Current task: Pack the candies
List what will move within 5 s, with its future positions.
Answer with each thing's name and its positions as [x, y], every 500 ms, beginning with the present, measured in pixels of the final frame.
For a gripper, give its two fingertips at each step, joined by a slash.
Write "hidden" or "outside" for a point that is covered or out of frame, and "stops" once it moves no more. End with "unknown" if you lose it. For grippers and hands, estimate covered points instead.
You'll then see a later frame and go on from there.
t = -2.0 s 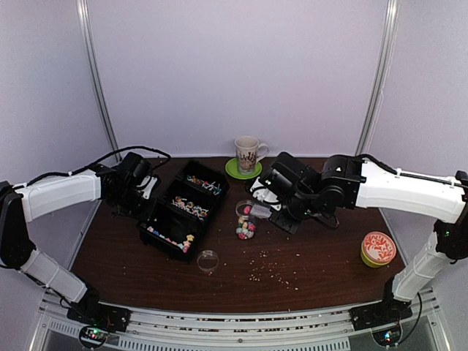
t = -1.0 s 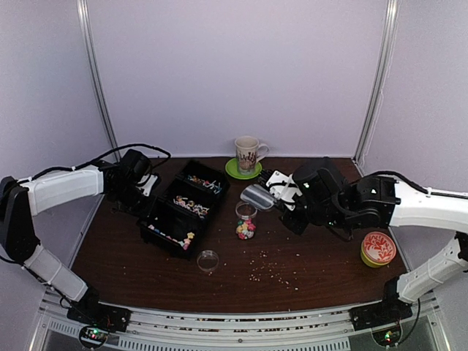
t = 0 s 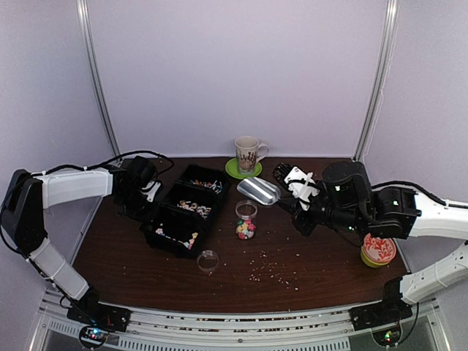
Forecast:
black three-compartment candy bin: [186, 211] [184, 213] [184, 214] [184, 214] [184, 213] [182, 213] [176, 215] [169, 223] [168, 227] stops
metal scoop: [266, 195] [268, 192] [269, 193] [269, 195] [269, 197] [268, 200] [265, 202] [233, 207] hidden hidden hidden
robot's left gripper: [152, 221]/[154, 222] [142, 231]/[151, 234] [140, 195]/[163, 200] [149, 195]/[169, 198] [157, 200]/[170, 203] [164, 205]/[168, 206] [162, 205]/[164, 206] [153, 211]/[155, 212] [151, 218]/[154, 219] [153, 216]/[155, 217] [156, 215]/[158, 216]
robot's right gripper: [279, 202]/[281, 200] [282, 199]/[283, 197] [282, 200]/[283, 199] [282, 204]/[284, 202] [282, 205]/[283, 203] [281, 207]/[283, 206] [279, 209]/[280, 207] [246, 206]/[247, 204] [216, 229]/[217, 227] [215, 233]/[215, 231] [207, 232]/[208, 231]

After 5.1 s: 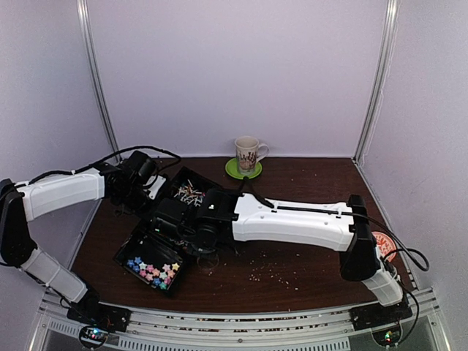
metal scoop: hidden hidden hidden hidden hidden [179, 235] [185, 231] [189, 229] [197, 222] [210, 205] [235, 197]
robot's right gripper: [207, 232]/[207, 231] [193, 234]/[194, 232] [190, 238]/[191, 236] [192, 238]/[192, 236] [181, 235]/[182, 234] [187, 239]/[188, 238] [196, 238]/[197, 237] [202, 235]/[203, 234] [214, 232]/[216, 230] [213, 218]/[214, 217] [249, 205]/[250, 203]

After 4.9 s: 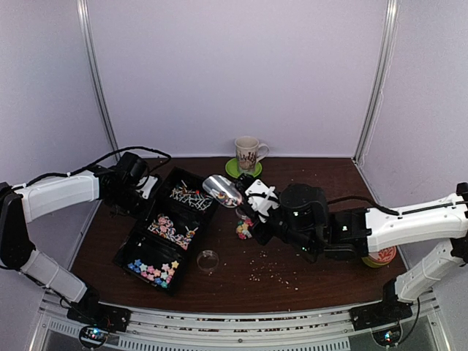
metal scoop: [229, 196] [265, 203] [270, 207] [265, 210] [261, 210] [258, 208] [256, 205] [251, 203] [238, 200] [209, 214] hidden
robot's right gripper: [242, 205]/[244, 204] [278, 211]/[279, 209] [283, 212]/[284, 210] [278, 213]/[279, 211] [275, 209]/[276, 208] [274, 206]/[275, 204] [270, 201]/[271, 200] [271, 200]/[272, 198] [264, 189]/[265, 187] [216, 213]/[217, 211] [198, 232]/[199, 230]

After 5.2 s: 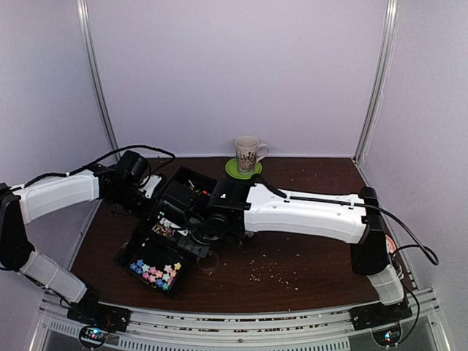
metal scoop: hidden hidden hidden hidden hidden [168, 220] [172, 228] [169, 229] [176, 231] [185, 229] [194, 222]
robot's right gripper: [195, 235]/[196, 233] [194, 231]/[195, 229] [187, 229]/[188, 228] [184, 232]/[185, 231] [186, 234]/[187, 233] [185, 232]/[186, 231] [182, 233]/[183, 232] [188, 239]/[189, 238] [186, 238]/[187, 237] [197, 238]/[198, 236] [207, 230]/[208, 229]

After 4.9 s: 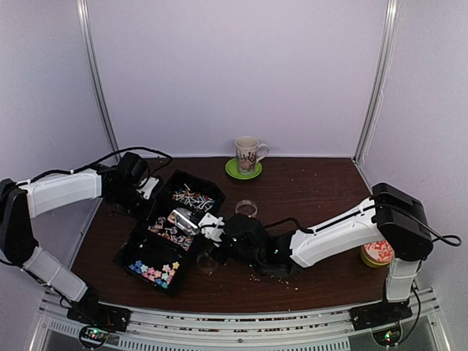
metal scoop: [190, 224] [197, 211] [208, 201] [246, 202] [265, 205] [266, 205] [264, 207] [260, 209] [257, 206] [256, 204] [261, 207]
robot's left gripper: [154, 218]/[156, 219] [151, 220]/[154, 221] [151, 221]/[153, 222] [149, 222]/[151, 223] [149, 218]/[153, 219] [149, 215]/[155, 217] [145, 211]/[157, 214] stops
robot's right gripper: [204, 232]/[205, 230] [211, 217]/[212, 216] [219, 211]/[220, 210] [262, 210]/[263, 209] [286, 208]/[287, 206] [281, 210]/[282, 208] [276, 209]/[277, 208] [275, 208]/[276, 206] [274, 203]/[275, 202] [271, 201]/[272, 200] [275, 205]/[276, 203]

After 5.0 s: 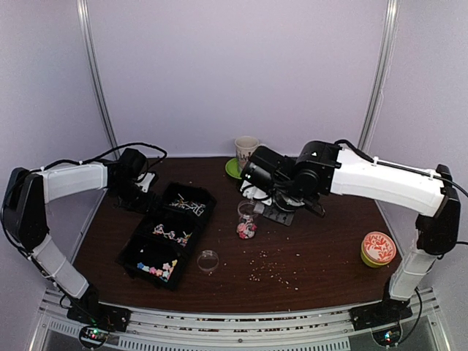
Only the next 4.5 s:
metal scoop: [261, 208] [260, 198] [248, 191] [234, 198] [221, 206] [208, 214] hidden hidden [212, 208] [212, 207]
robot's left gripper: [143, 210]/[162, 214] [144, 213]/[161, 217] [148, 218]/[159, 221] [154, 222]/[156, 222] [154, 221]/[156, 221] [153, 218]/[155, 219] [155, 218]/[158, 219] stops
robot's right gripper: [276, 205]/[277, 203] [275, 201]/[276, 200] [262, 197]/[263, 196] [247, 201]/[248, 199] [235, 201]/[236, 199] [228, 215]/[229, 213] [228, 219]/[229, 218] [230, 216]/[231, 214] [227, 211]/[228, 209] [227, 216]/[228, 215]

